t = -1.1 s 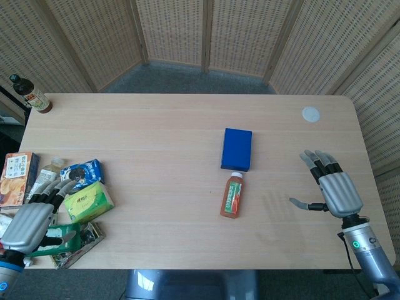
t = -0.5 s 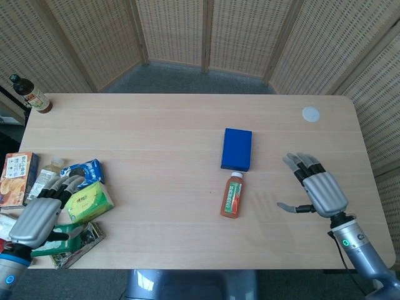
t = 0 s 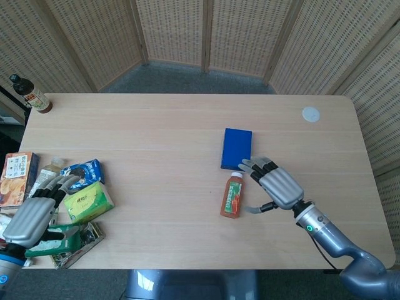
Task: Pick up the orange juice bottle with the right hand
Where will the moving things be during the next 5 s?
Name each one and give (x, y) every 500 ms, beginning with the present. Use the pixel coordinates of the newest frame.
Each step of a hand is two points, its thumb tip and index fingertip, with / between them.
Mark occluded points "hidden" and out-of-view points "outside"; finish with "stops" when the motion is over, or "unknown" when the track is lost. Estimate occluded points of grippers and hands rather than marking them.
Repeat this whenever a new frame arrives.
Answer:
orange juice bottle: (233, 196) (233, 196) (233, 196) (233, 196) (235, 196) (243, 198) stops
right robot hand: (244, 208)/(239, 165) (221, 206)/(213, 169) (215, 213)/(206, 182) (214, 212)/(208, 186) (223, 209)/(218, 184) (240, 203)/(237, 179) (249, 198)/(248, 174) (245, 201)/(237, 180) (248, 205)/(233, 186) (249, 208)/(233, 189) (247, 209)/(229, 190)

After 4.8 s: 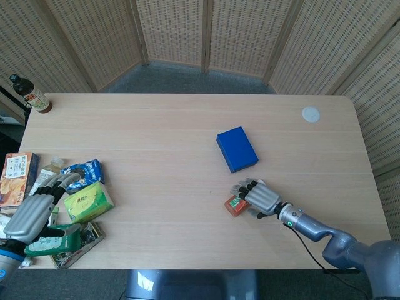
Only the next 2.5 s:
orange juice bottle: (245, 198) (247, 199) (249, 196) (260, 173) (272, 147) (269, 140)
right robot hand: (248, 209)/(231, 191) (246, 209)/(227, 189) (247, 205)/(230, 187) (257, 182)/(242, 162) (267, 156)/(256, 132) (266, 149)/(254, 124)

